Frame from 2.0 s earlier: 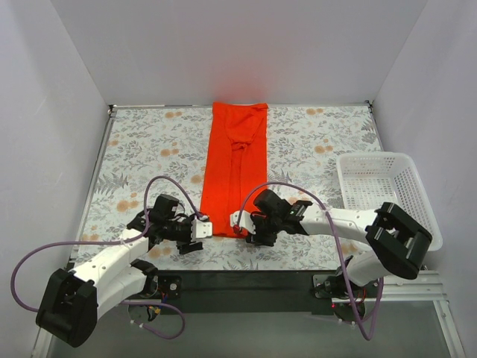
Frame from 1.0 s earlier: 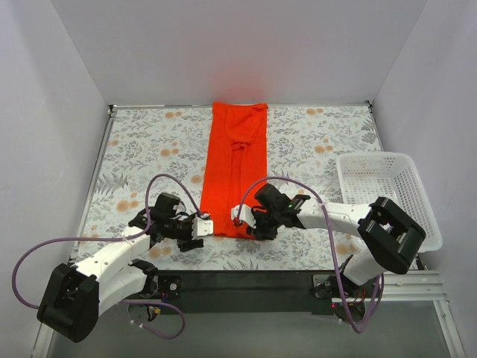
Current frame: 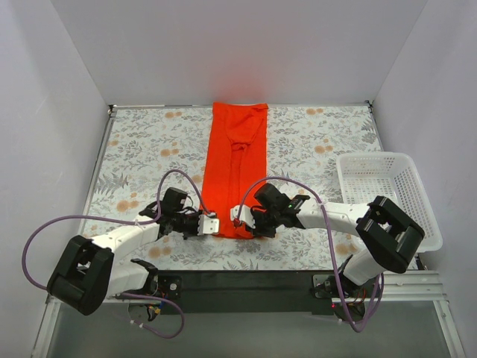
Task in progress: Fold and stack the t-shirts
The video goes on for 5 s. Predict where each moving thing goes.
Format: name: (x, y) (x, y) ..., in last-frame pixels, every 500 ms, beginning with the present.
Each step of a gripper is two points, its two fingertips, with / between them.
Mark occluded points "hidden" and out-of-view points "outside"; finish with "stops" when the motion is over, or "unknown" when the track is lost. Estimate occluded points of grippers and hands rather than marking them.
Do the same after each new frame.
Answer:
orange-red t-shirt: (235, 172) (236, 170) (237, 164) (237, 158) (237, 153) (237, 152) (238, 150) (238, 150) (237, 151) (235, 154) (233, 157)
robot's left gripper: (209, 230)/(209, 232) (207, 222)/(207, 223) (212, 183)/(212, 185) (216, 159)/(216, 160) (216, 149)/(216, 151) (217, 148)/(217, 150) (217, 144)/(218, 147) (208, 133)/(213, 142) (214, 165)/(219, 165) (210, 185)/(214, 182) (200, 179)/(205, 185)
robot's right gripper: (254, 235)/(254, 235) (257, 231)/(257, 231) (258, 194)/(258, 194) (258, 169)/(258, 169) (258, 158)/(258, 158) (259, 157)/(259, 157) (260, 152)/(260, 152) (259, 143)/(262, 135) (250, 172)/(252, 170) (255, 188)/(258, 187) (266, 181)/(268, 175)

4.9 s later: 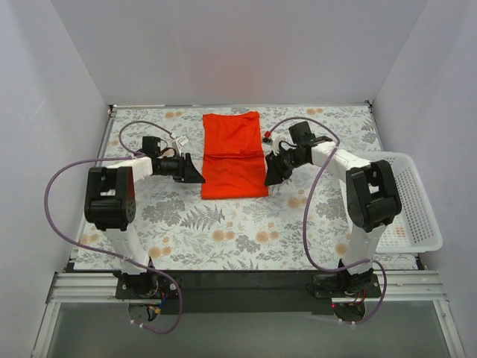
orange-red t-shirt: (233, 157) (233, 157) (233, 157) (233, 157) (233, 156) (233, 152) (234, 179) (232, 190) (232, 182) stops
robot's left gripper: (202, 181)/(206, 181) (206, 196)/(208, 207) (209, 190)/(210, 197) (209, 192)/(209, 197) (209, 194)/(209, 196) (211, 175)/(212, 177) (206, 216)/(206, 218) (202, 182)/(202, 183) (205, 158)/(205, 158) (195, 152)/(200, 158) (214, 176)/(227, 175)
robot's right gripper: (264, 185)/(267, 181) (263, 186)/(263, 178) (261, 193)/(260, 184) (261, 196)/(260, 188) (261, 195)/(261, 195) (264, 169)/(264, 169) (271, 209)/(271, 209) (263, 184)/(263, 184) (260, 158)/(260, 158) (262, 157)/(265, 144) (252, 179)/(261, 172)

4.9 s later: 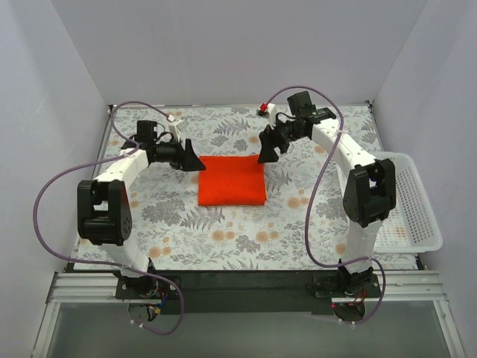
orange-red t-shirt: (232, 181) (232, 181) (235, 179) (269, 162) (298, 146) (309, 139) (323, 137) (338, 137) (350, 137) stops
robot's left gripper: (199, 165)/(207, 167) (203, 168)/(219, 163) (176, 164)/(195, 156) (176, 165)/(195, 157) (177, 165)/(196, 156) (176, 165)/(195, 156) (176, 166)/(195, 157) (176, 167)/(195, 157) (176, 167)/(195, 158) (176, 167)/(195, 158) (173, 145)/(194, 140)
robot's right gripper: (257, 162)/(264, 150) (235, 183)/(251, 172) (216, 191)/(234, 178) (250, 181)/(265, 167) (292, 157)/(306, 143) (312, 149)/(327, 137) (324, 149)/(342, 143) (337, 150)/(358, 147) (349, 150)/(371, 147) (340, 142)/(360, 136) (323, 114)/(344, 103)

